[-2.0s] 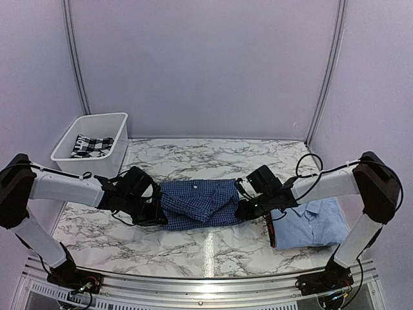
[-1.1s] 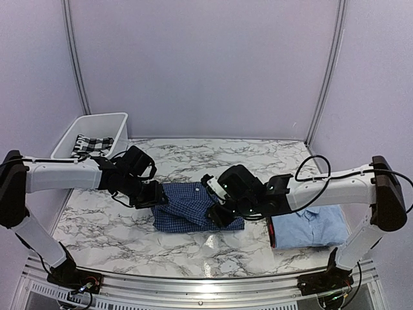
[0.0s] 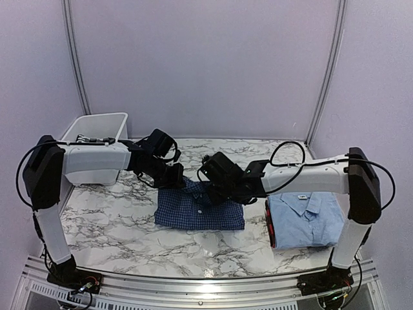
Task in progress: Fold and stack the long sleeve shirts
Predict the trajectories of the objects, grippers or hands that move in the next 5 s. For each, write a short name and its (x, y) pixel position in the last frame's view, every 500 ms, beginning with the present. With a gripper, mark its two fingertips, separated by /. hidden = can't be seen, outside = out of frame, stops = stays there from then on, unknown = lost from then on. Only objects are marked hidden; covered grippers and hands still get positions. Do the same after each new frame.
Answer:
robot's left gripper: (184, 186)/(184, 186) (173, 179)/(185, 175) (155, 174)/(169, 170) (158, 186)/(170, 182) (169, 185)/(175, 183) (185, 174)/(186, 173) (180, 182)/(182, 181) (166, 175)/(176, 171) (154, 193)/(164, 190) (159, 209)/(167, 207) (158, 212)/(166, 209)
robot's right gripper: (216, 189)/(218, 188) (220, 176)/(234, 171) (232, 181)/(244, 180) (228, 184)/(240, 184) (228, 189)/(238, 188) (238, 176)/(238, 176) (242, 188)/(245, 188) (239, 176)/(249, 175) (222, 177)/(232, 175) (224, 179)/(229, 178) (224, 175)/(224, 175)

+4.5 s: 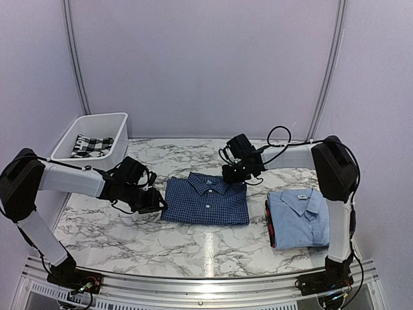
dark blue checked shirt: (205, 200) (205, 200) (206, 199) (204, 199) (200, 201) (198, 202) (192, 202) (181, 204) (170, 207) (166, 208) (166, 208)
robot's left gripper: (159, 209)/(167, 207) (159, 211)/(166, 209) (165, 214)/(165, 214) (162, 214)/(162, 214) (158, 217)/(158, 217) (155, 219)/(155, 219) (145, 218)/(145, 218) (123, 223)/(123, 223) (114, 219)/(127, 215) (118, 197)/(140, 190) (125, 195)/(147, 190)
robot's right gripper: (224, 179)/(229, 178) (223, 174)/(223, 174) (221, 174)/(222, 174) (217, 172)/(225, 170) (229, 182)/(233, 181) (221, 198)/(231, 195) (213, 196)/(225, 193) (196, 204)/(208, 200) (212, 188)/(228, 184) (249, 195)/(267, 191) (259, 207)/(279, 201)

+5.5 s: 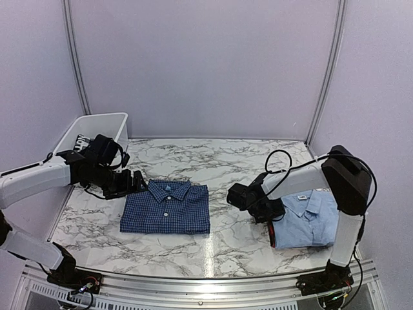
dark blue checked shirt: (166, 208) (166, 208) (166, 208) (166, 208) (166, 208) (166, 208) (167, 208) (169, 207) (179, 192) (201, 173) (247, 169)
light blue shirt: (307, 219) (294, 209) (274, 194) (267, 189) stops
red and black plaid shirt: (303, 222) (290, 212) (271, 197) (264, 192) stops
robot's left gripper: (126, 194)/(148, 189) (126, 195)/(148, 190) (124, 199)/(146, 194) (118, 198)/(140, 194) (119, 208)/(141, 204) (122, 209)/(143, 206) (133, 207)/(143, 205) (143, 208)/(144, 207) (152, 186)/(153, 186) (176, 161)/(177, 161) (225, 164)/(226, 163)
robot's right gripper: (270, 212)/(280, 208) (260, 197)/(261, 197) (229, 178)/(236, 176) (210, 170)/(224, 168) (196, 194)/(209, 191) (198, 206)/(210, 204) (196, 207)/(204, 206) (197, 202)/(197, 202) (196, 186)/(196, 186) (225, 157)/(225, 157) (271, 156)/(271, 156)

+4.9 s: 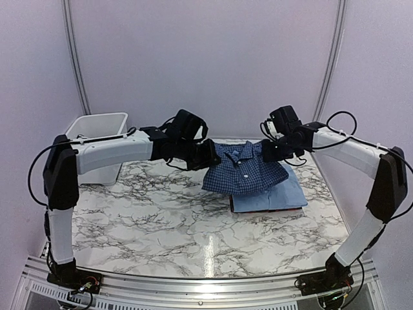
dark blue checked shirt: (244, 169) (268, 175) (270, 177) (269, 183) (268, 184) (268, 184) (268, 184) (268, 184) (268, 184) (272, 175) (281, 162)
light blue shirt: (267, 189) (267, 189) (267, 189) (267, 189) (267, 189) (267, 189) (267, 189) (267, 189) (267, 189) (271, 180) (281, 166)
red and black plaid shirt: (264, 192) (264, 192) (264, 192) (264, 192) (264, 192) (264, 192) (264, 192) (264, 192) (264, 192) (269, 183) (279, 169)
robot's left gripper: (219, 162)/(220, 162) (244, 168)/(245, 168) (246, 172)/(247, 171) (241, 178)/(249, 174) (224, 170)/(243, 163) (214, 175)/(234, 170) (201, 173)/(223, 170) (187, 173)/(211, 169) (179, 172)/(203, 167) (179, 171)/(202, 167) (174, 172)/(198, 167)
robot's right gripper: (266, 155)/(266, 155) (293, 164)/(293, 164) (296, 166)/(296, 166) (296, 169)/(301, 169) (287, 162)/(297, 162) (277, 181)/(291, 181) (262, 176)/(282, 176) (236, 214)/(262, 211) (233, 222)/(258, 219) (242, 205)/(265, 205) (258, 187)/(279, 189)

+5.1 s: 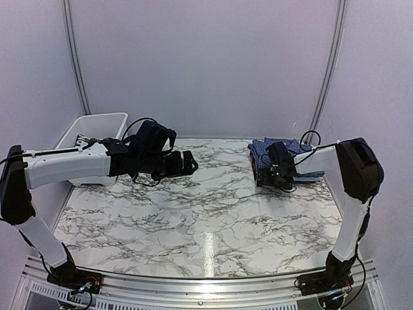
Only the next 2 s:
robot's left gripper: (173, 171)/(197, 166) (166, 167)/(190, 161) (162, 167)/(185, 161) (158, 164)/(181, 158) (152, 158)/(176, 154)
robot's right gripper: (260, 182)/(281, 184) (263, 174)/(283, 175) (263, 175)/(283, 176) (252, 168)/(274, 168) (234, 161)/(259, 160)

